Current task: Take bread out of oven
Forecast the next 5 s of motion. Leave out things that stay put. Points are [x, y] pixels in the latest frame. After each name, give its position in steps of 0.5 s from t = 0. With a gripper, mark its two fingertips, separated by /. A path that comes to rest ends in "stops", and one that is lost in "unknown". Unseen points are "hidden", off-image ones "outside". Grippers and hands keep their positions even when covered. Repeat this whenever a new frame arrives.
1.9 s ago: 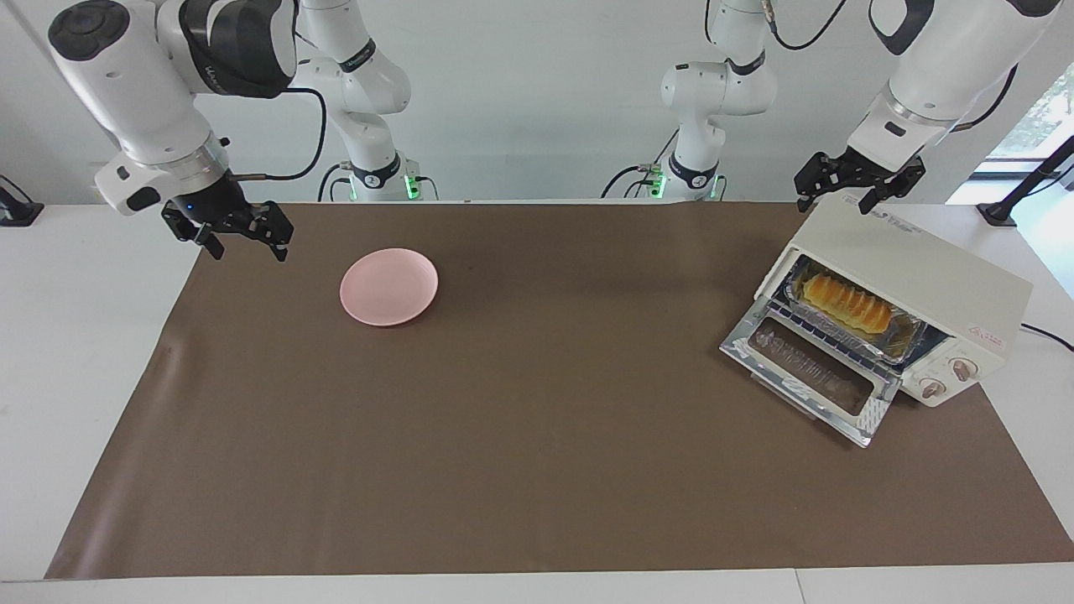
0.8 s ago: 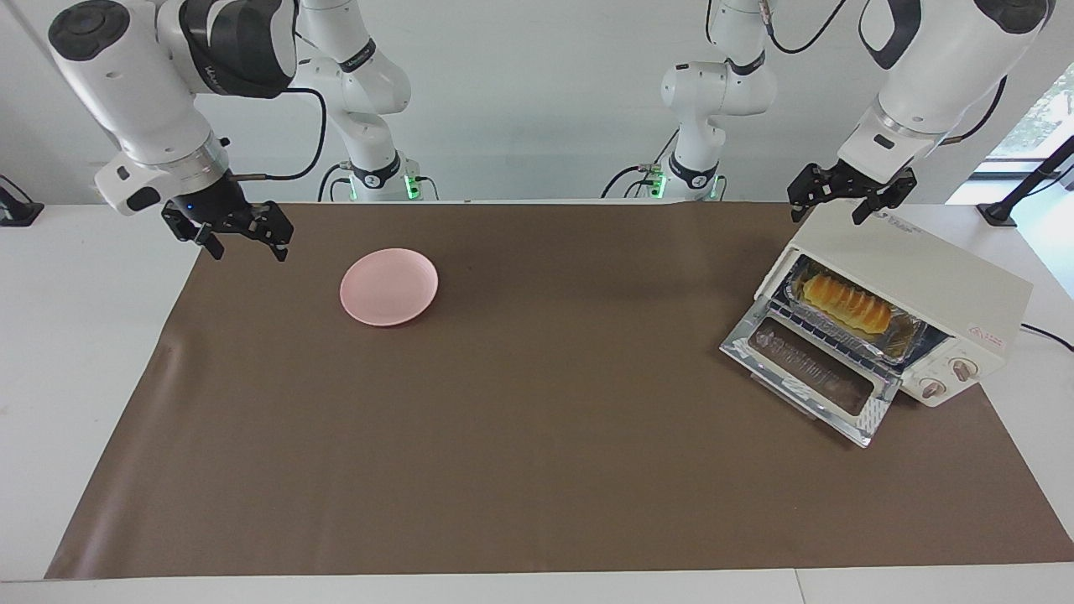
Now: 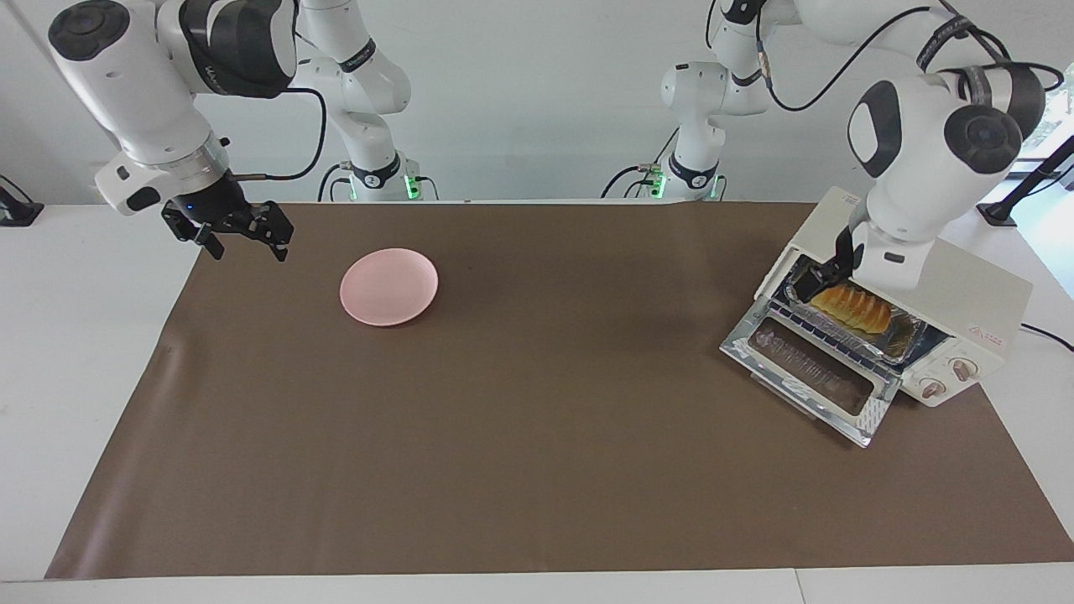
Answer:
ridged yellow bread loaf: [846, 304] [846, 304] [846, 304] [846, 304] [836, 317] [791, 345] [709, 349] [625, 330] [589, 318] [580, 318] [577, 322]
aluminium foil tray: [851, 310] [851, 310] [851, 310] [851, 310] [844, 324] [795, 352] [710, 356] [627, 334] [589, 321] [578, 322] [572, 323]
robot's left gripper: [807, 298]/[852, 275] [816, 351]/[852, 315] [811, 357]/[845, 321] [807, 361]/[834, 327] [820, 348]/[821, 347] [767, 375]/[768, 374] [643, 363]/[644, 363] [577, 338]/[578, 338] [548, 325]/[549, 324] [541, 323]/[542, 323] [533, 317]/[534, 317]

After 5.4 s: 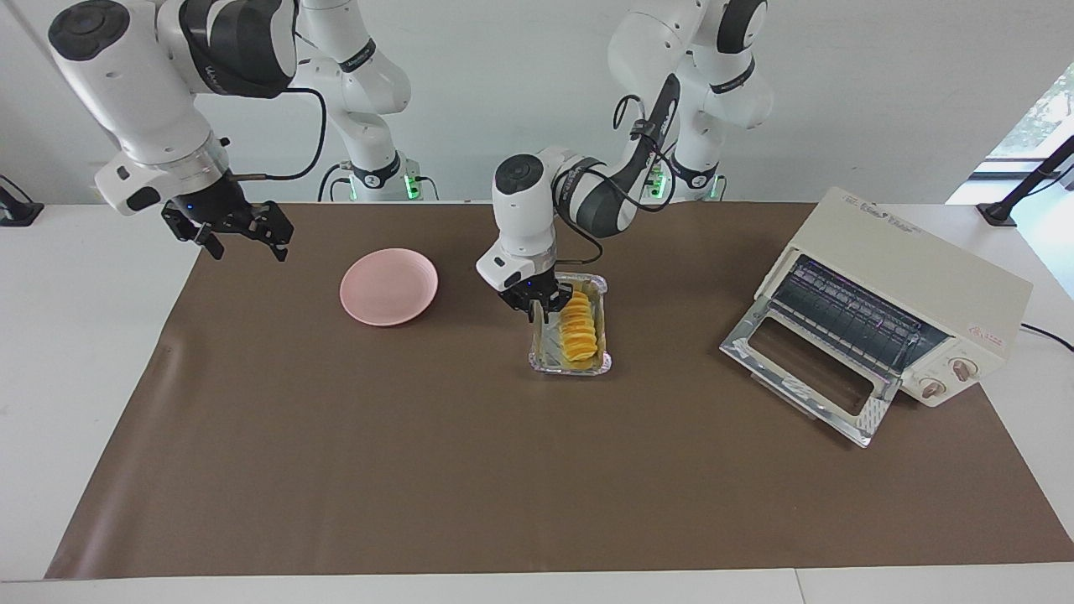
robot's left gripper: [532, 320]/[544, 321] [560, 320]/[611, 319] [694, 304]/[753, 305] [777, 266]/[838, 266] [786, 226]/[841, 226] stops
robot's right gripper: [222, 254]/[281, 256] [222, 254]/[281, 256] [222, 254]/[281, 256] [222, 254]/[281, 256] [222, 254]/[281, 256] [222, 254]/[281, 256] [279, 264]/[335, 262] [420, 294]/[470, 292] [496, 312]/[541, 314] [505, 322]/[548, 325] [511, 328]/[540, 331]

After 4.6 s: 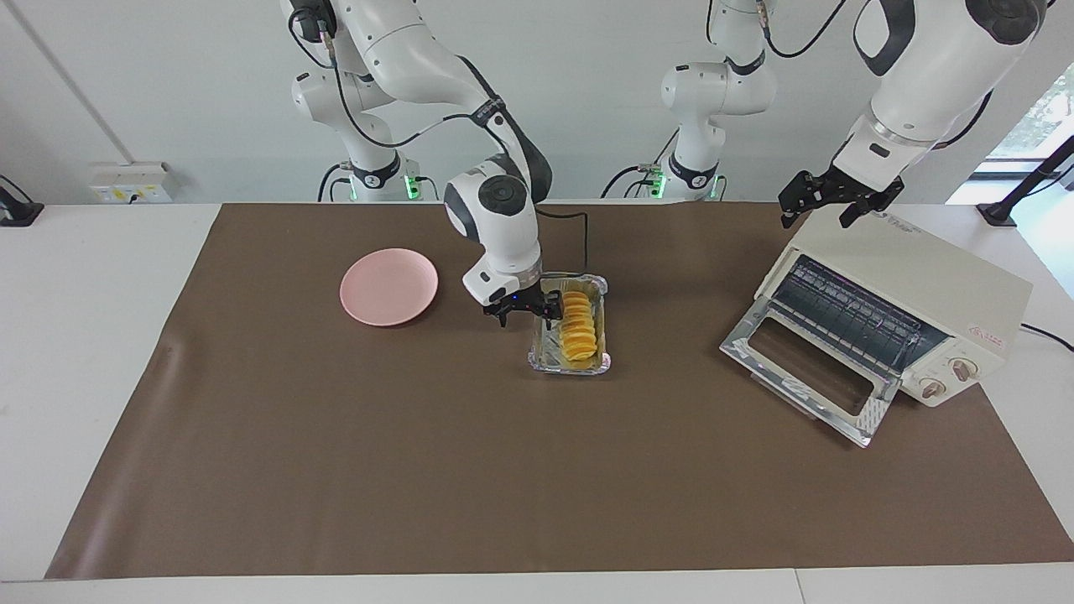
ridged yellow bread loaf: [576, 325] [572, 327] [557, 335] [462, 364] [376, 374] [383, 369] [386, 374] [386, 374] [386, 374] [385, 374] [380, 368]
aluminium foil tray: [569, 324] [563, 324] [550, 333] [452, 363] [363, 372] stops
robot's right gripper: [505, 325]/[547, 328] [515, 331]/[535, 333] [518, 337]/[519, 337] [419, 368]/[420, 368] [332, 380]/[333, 379] [340, 377]/[341, 377] [326, 381]/[351, 377] [307, 378]/[356, 369] [348, 368]/[396, 362] [357, 369]/[397, 364] [375, 369]/[383, 368]

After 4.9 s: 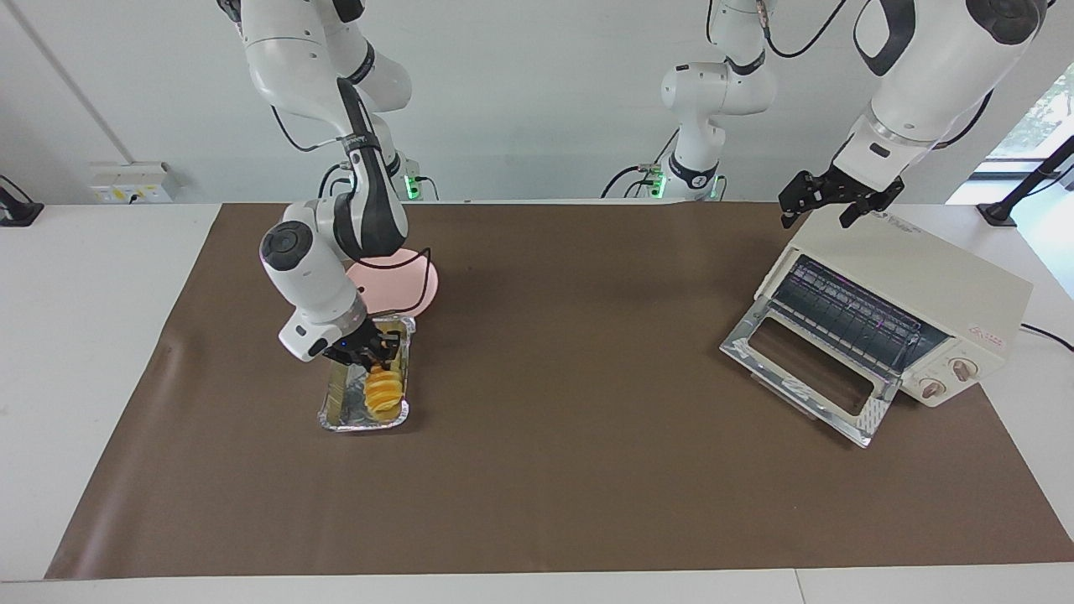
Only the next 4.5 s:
ridged yellow bread loaf: [383, 372] [374, 356] [375, 295] [379, 260] [387, 270] [391, 277] stops
robot's right gripper: [371, 369]/[387, 367] [368, 349]/[372, 348] [363, 273]/[367, 273] [380, 243]/[384, 243] [386, 252]/[390, 252] [389, 269]/[392, 269] [386, 271]/[395, 271] [351, 263]/[394, 263] [303, 223]/[357, 224] [254, 220]/[315, 220]

